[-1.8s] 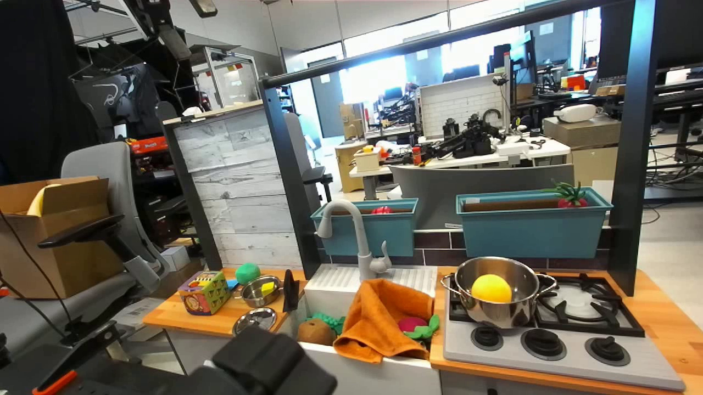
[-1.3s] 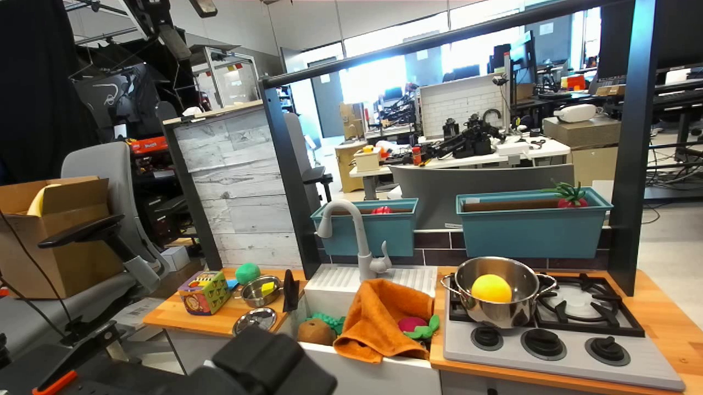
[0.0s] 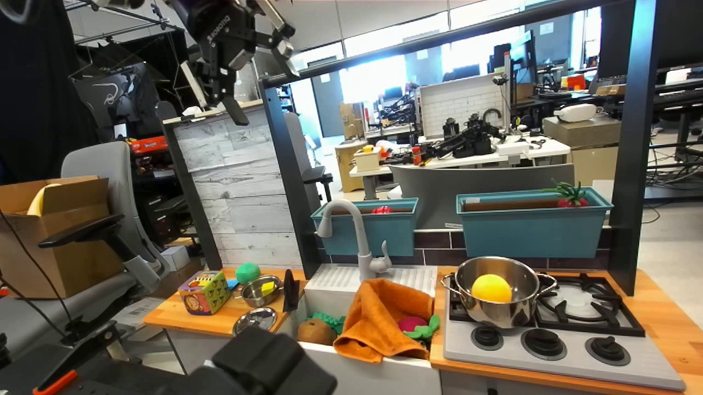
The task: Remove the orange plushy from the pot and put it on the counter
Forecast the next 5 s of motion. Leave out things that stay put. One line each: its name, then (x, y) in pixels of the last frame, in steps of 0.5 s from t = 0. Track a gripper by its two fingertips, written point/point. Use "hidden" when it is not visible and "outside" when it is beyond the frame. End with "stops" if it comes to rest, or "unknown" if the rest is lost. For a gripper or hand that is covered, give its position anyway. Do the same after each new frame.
gripper: (295, 77)/(248, 121) (376, 98)/(317, 130) (378, 109)/(326, 117) (383, 110)/(332, 117) (444, 127)/(394, 125) (477, 179)/(435, 171) (493, 228)/(456, 216) (518, 284)/(482, 264) (519, 279)/(492, 260) (517, 286)/(496, 268) (508, 282)/(489, 263)

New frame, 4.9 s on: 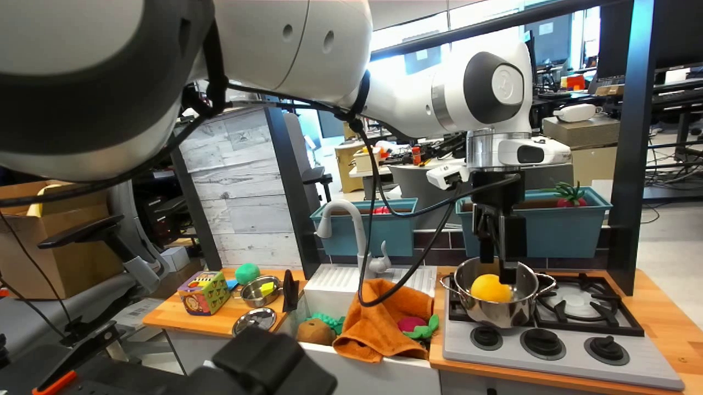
orange plushy: (491, 291) (502, 282) (512, 273) (512, 260) (468, 236) (408, 248) (394, 270) (408, 276) (426, 279) stops
gripper: (508, 282)/(489, 264) (506, 299)/(489, 276) (509, 299)/(499, 285) (528, 258)/(522, 252) (474, 234)/(466, 230) (414, 247)/(406, 245) (393, 270)/(385, 270) (412, 267)/(403, 271) (431, 272)/(419, 280) (426, 273)/(400, 294) (427, 270)/(398, 293)

